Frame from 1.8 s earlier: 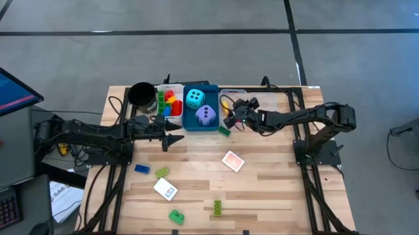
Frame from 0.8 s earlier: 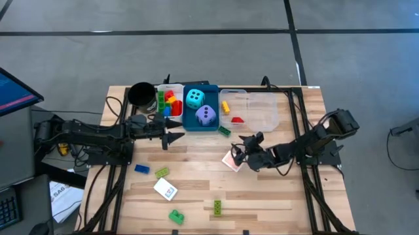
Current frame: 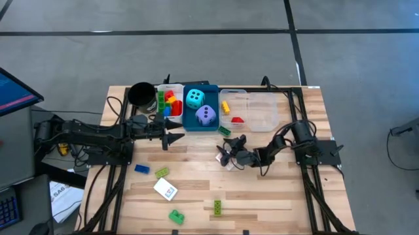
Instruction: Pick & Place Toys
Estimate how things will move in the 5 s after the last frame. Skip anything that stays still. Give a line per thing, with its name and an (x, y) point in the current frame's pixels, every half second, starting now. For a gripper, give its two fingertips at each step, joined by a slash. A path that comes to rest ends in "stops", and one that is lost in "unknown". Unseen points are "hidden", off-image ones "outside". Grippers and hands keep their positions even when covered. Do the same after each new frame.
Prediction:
dark green brick: (224, 131) (224, 131) (224, 131) (222, 133) (221, 135) (217, 138) (215, 138) (222, 126) (229, 114) (236, 102) (236, 103)
pink card deck: (227, 160) (229, 161) (228, 151) (227, 153) (225, 154) (223, 154) (222, 155) (223, 156) stops
robot's right gripper: (218, 145)/(224, 139) (222, 145)/(229, 140) (225, 134)/(233, 131) (222, 137)/(230, 132) (217, 141)/(223, 135) (217, 140)/(220, 136) (214, 141)/(217, 137) (215, 144)/(219, 140) (228, 124)/(233, 121) (234, 106)/(239, 103) (233, 106)/(239, 102)

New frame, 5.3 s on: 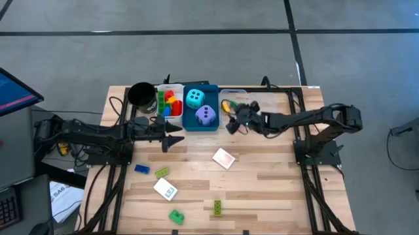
lime green brick: (162, 172) (162, 172) (162, 172) (162, 172) hidden hidden hidden hidden hidden hidden (184, 165)
robot's left gripper: (182, 129)/(184, 137) (183, 131)/(185, 139) (186, 147)/(183, 158) (167, 157)/(168, 168) (163, 164)/(166, 174) (161, 166)/(164, 176) (159, 168)/(163, 178) (157, 170)/(161, 177) (159, 173)/(161, 178) (172, 167)/(172, 171) (185, 166)/(183, 169)
robot's right gripper: (228, 115)/(235, 109) (224, 147)/(229, 139) (220, 154)/(225, 146) (211, 156)/(215, 147) (208, 151)/(212, 142) (209, 151)/(213, 143) (209, 151)/(213, 143) (209, 151)/(213, 143) (209, 151)/(213, 142) (205, 165)/(206, 155) (197, 174)/(196, 163)

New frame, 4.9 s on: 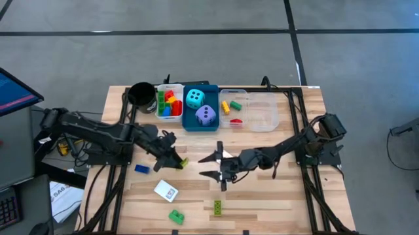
lime green brick: (183, 163) (187, 171) (189, 170) (193, 170) (194, 167) (195, 163) (195, 160) (196, 157) hidden hidden hidden
robot's left gripper: (183, 165)/(182, 168) (188, 172)/(186, 175) (189, 171)/(187, 174) (194, 170)/(192, 173) (195, 167)/(193, 170) (196, 166)/(193, 171) (192, 163)/(187, 168) (192, 148)/(185, 156) (189, 113)/(191, 127) (190, 117)/(192, 129) (190, 117)/(192, 129)
robot's right gripper: (199, 173)/(198, 163) (195, 173)/(193, 163) (195, 174)/(192, 164) (195, 173)/(192, 162) (195, 172)/(193, 164) (195, 170)/(194, 167) (195, 172)/(195, 169) (204, 148)/(204, 145) (222, 120)/(224, 118) (236, 110)/(238, 108) (234, 108)/(241, 104)

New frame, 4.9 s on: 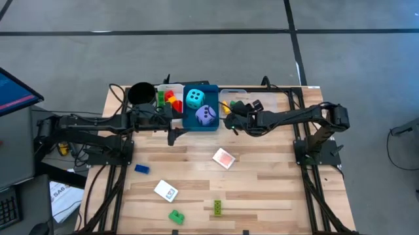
robot's left gripper: (190, 117)/(192, 129) (192, 128)/(190, 140) (191, 153)/(185, 167) (198, 164)/(193, 179) stops
robot's right gripper: (235, 108)/(240, 104) (223, 129)/(231, 120) (225, 159)/(231, 148) (221, 165)/(226, 153) (221, 185)/(223, 171) (223, 212)/(216, 199) (227, 211)/(217, 202) (221, 213)/(208, 208) (222, 216)/(209, 214) stops

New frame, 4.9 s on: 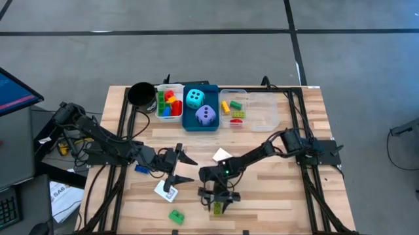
lime green brick: (217, 208) (217, 208) (217, 208) (217, 207) (215, 200) (204, 191) (196, 164) (203, 118) hidden hidden hidden
robot's left gripper: (198, 165)/(194, 180) (197, 165)/(194, 180) (197, 165)/(194, 180) (197, 165)/(194, 180) (197, 165)/(194, 180) (179, 158)/(175, 173) (159, 141)/(156, 156) (160, 139)/(158, 154) (162, 142)/(161, 156) stops
robot's right gripper: (221, 214)/(209, 212) (221, 214)/(209, 211) (221, 213)/(211, 211) (220, 212)/(214, 211) (216, 207)/(210, 205) (210, 207)/(204, 203) (182, 173)/(181, 166) (199, 115)/(205, 111) (216, 102)/(222, 100) (227, 103)/(233, 101) (221, 111)/(229, 105)

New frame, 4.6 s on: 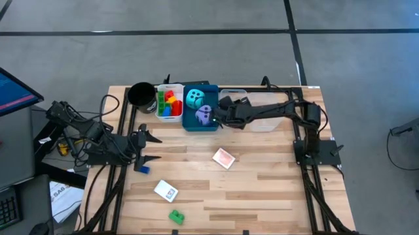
robot's left gripper: (162, 142)/(162, 157) (165, 143)/(165, 157) (177, 159)/(174, 173) (184, 172)/(179, 187) (156, 161)/(154, 174) (145, 162)/(143, 175) stops
robot's right gripper: (226, 105)/(233, 101) (218, 114)/(227, 107) (211, 156)/(217, 144) (205, 178)/(209, 165) (202, 176)/(206, 164) stops

